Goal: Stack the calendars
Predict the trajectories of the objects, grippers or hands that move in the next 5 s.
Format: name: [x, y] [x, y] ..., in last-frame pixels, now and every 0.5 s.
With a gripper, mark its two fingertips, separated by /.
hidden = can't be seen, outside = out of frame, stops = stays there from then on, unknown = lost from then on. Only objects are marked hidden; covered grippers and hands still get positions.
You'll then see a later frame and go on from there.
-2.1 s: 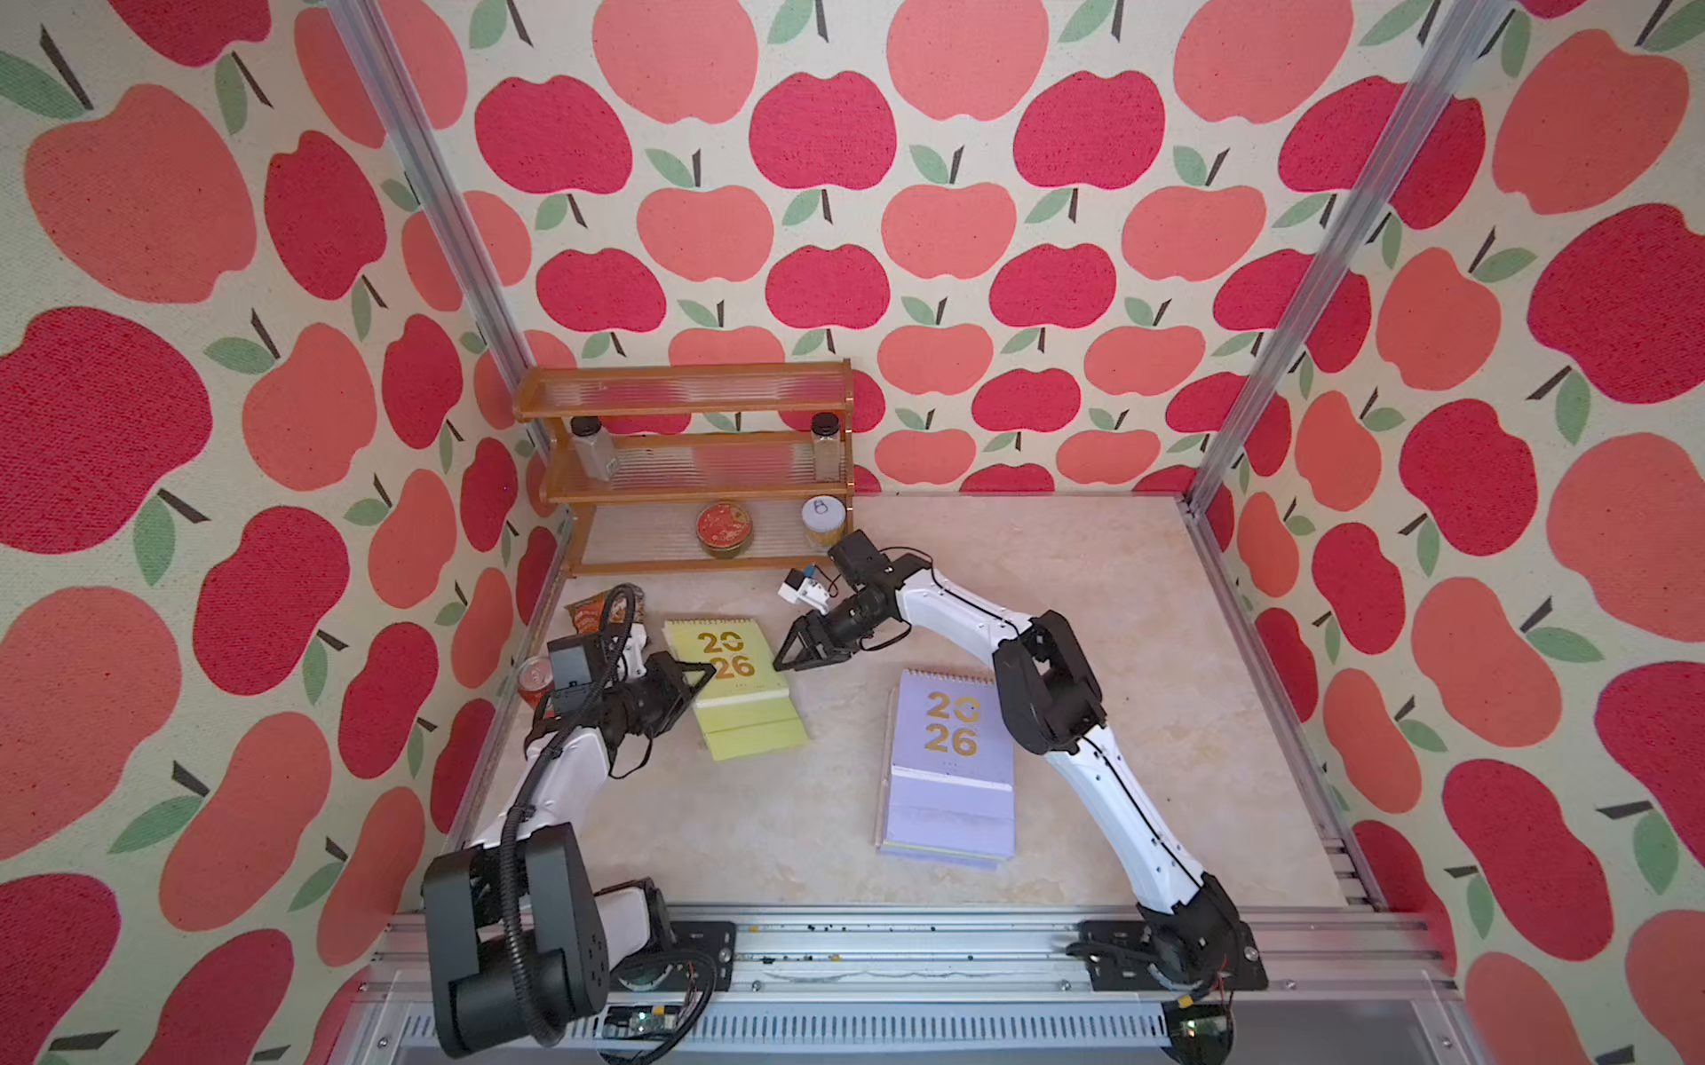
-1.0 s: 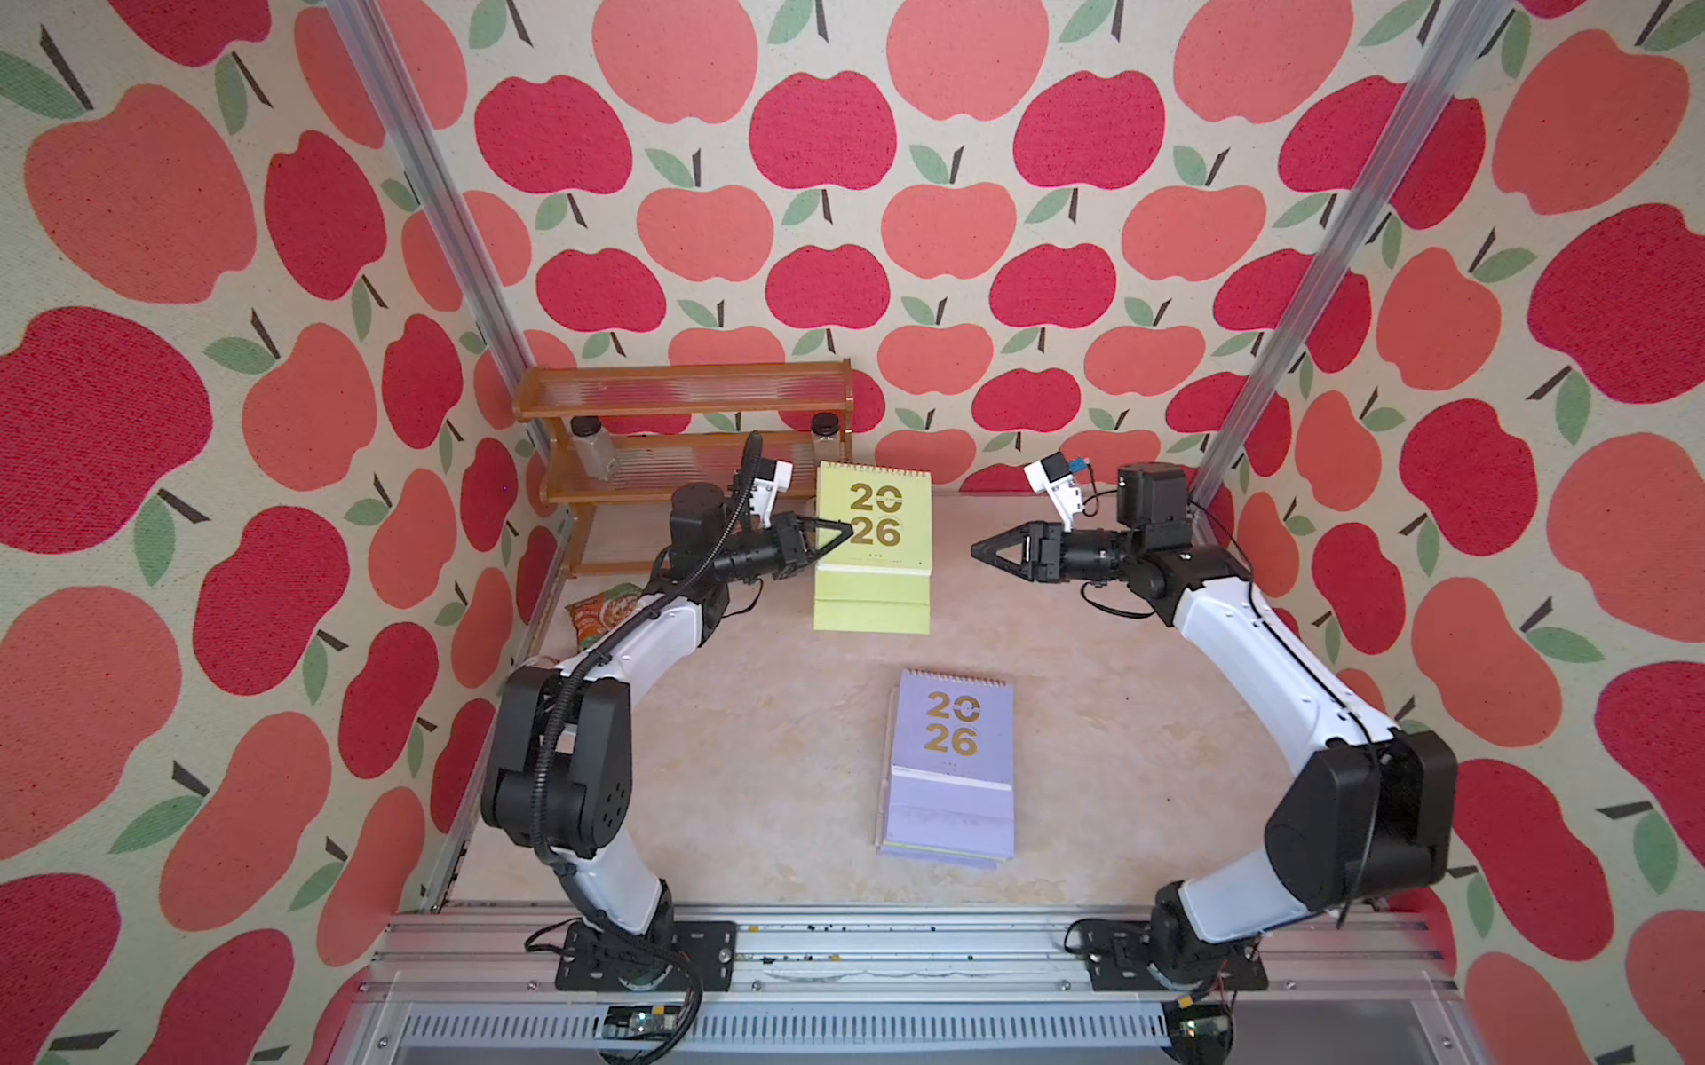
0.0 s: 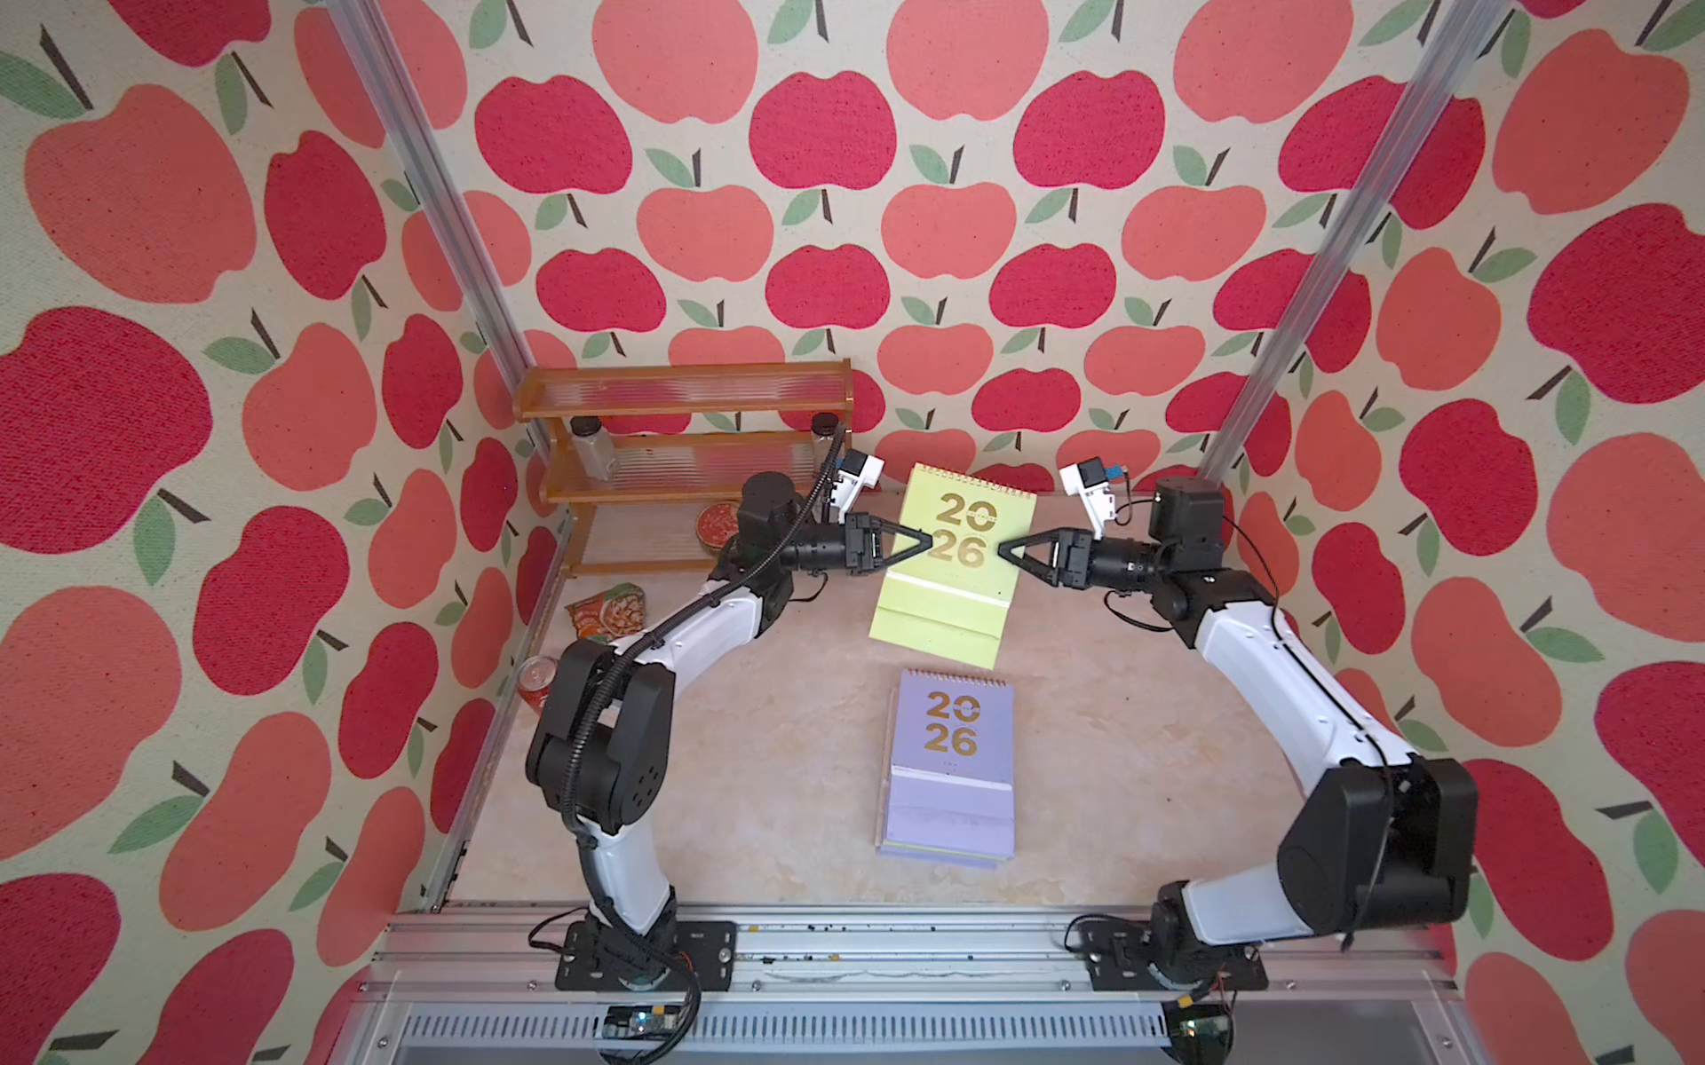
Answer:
yellow-green 2026 calendar: [951, 567] [954, 572] [951, 572] [951, 599] [953, 611] [949, 609] [946, 602] [946, 597] [950, 649] [954, 710] [956, 739]
robot's left gripper: [928, 543]/[929, 542] [930, 548]/[931, 547] [927, 548]/[927, 547] [907, 542]/[911, 540] [910, 545]/[911, 545] [911, 546]/[912, 546] [900, 534]/[901, 534] [900, 532]/[901, 532] [873, 526]/[885, 522] stops
robot's right gripper: [1001, 548]/[1013, 549] [1001, 539]/[1004, 539] [980, 543]/[980, 543] [975, 561]/[976, 562] [975, 574]/[974, 574] [983, 583]/[983, 586] [989, 586]/[988, 585] [978, 584]/[977, 584] [979, 620]/[979, 621] [988, 703]/[990, 707] [984, 719]/[985, 723]

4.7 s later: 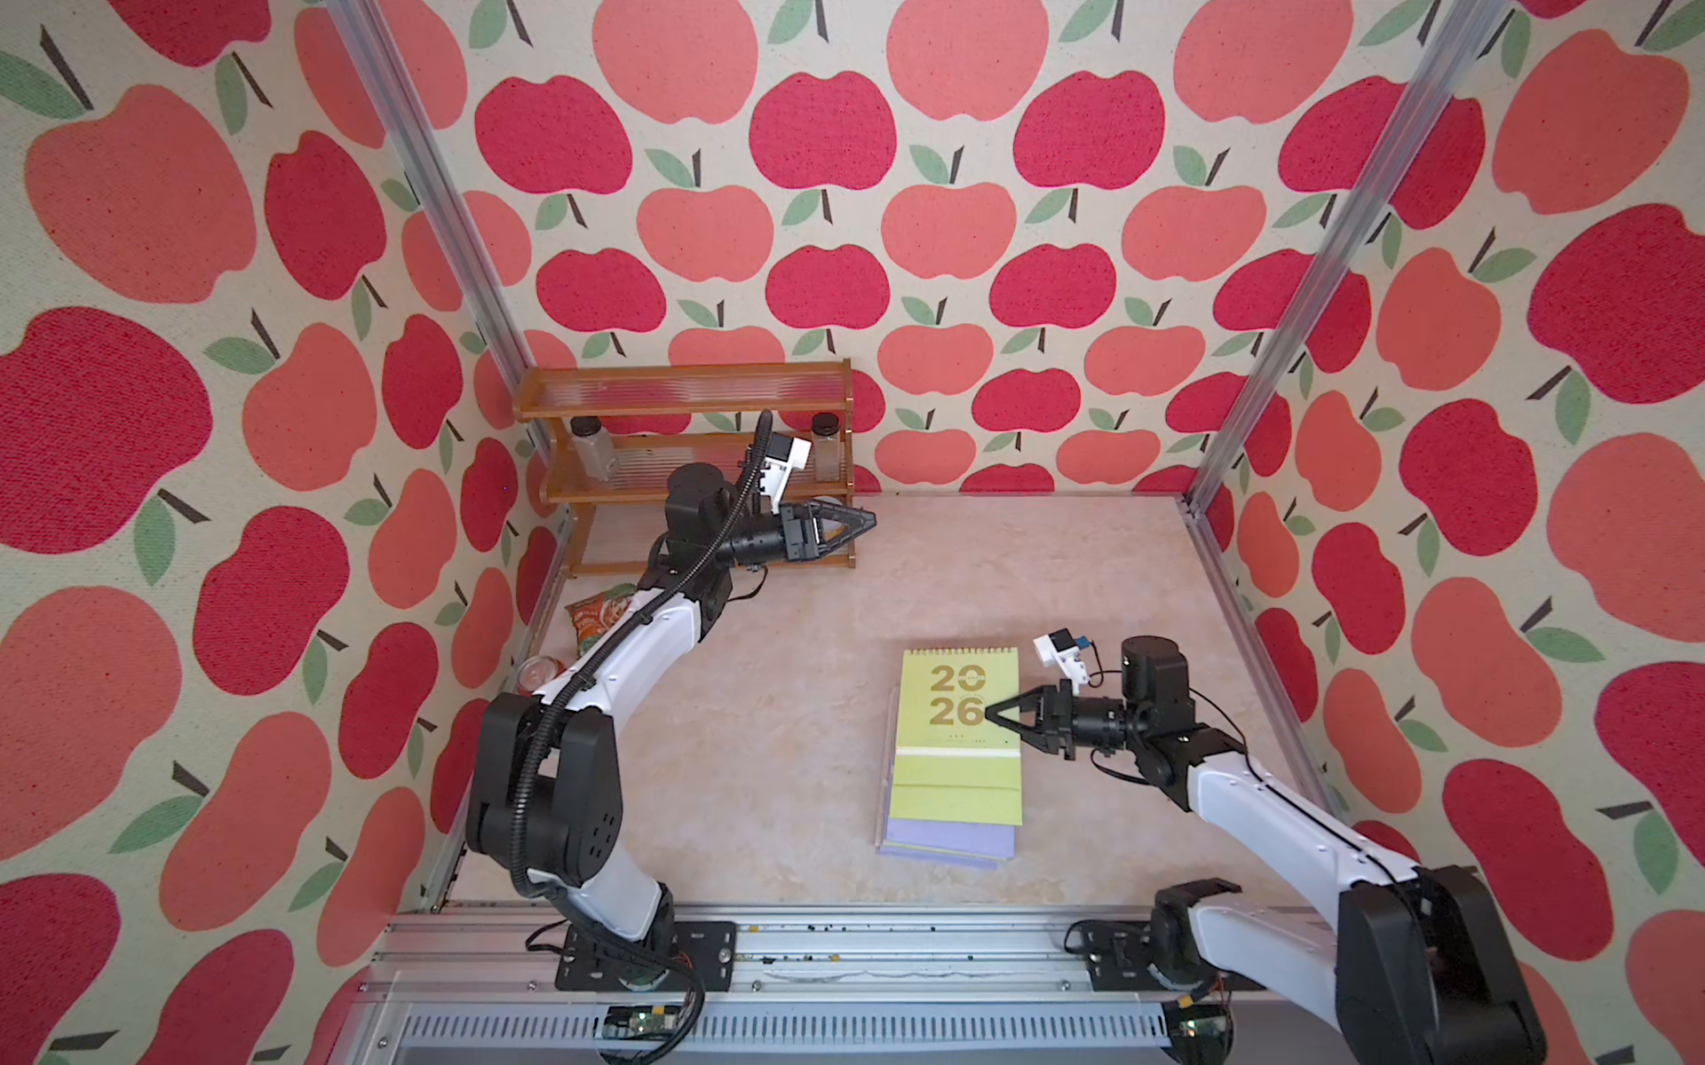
robot's left gripper: [860, 523]/[872, 519] [860, 523]/[872, 519] [859, 523]/[872, 519] [859, 524]/[872, 520] [859, 526]/[872, 521] [838, 532]/[861, 525] [731, 537]/[785, 526] [633, 605]/[701, 587] [622, 627]/[689, 613] [641, 646]/[704, 642] [637, 644]/[699, 639]
robot's right gripper: [987, 713]/[988, 717] [984, 721]/[985, 724] [985, 728]/[988, 734] [984, 727]/[994, 741] [991, 725]/[1010, 740] [1023, 692]/[1064, 705] [1102, 621]/[1170, 637] [1130, 619]/[1199, 631] [1112, 644]/[1176, 653] [1097, 637]/[1161, 640] [1087, 634]/[1151, 634]

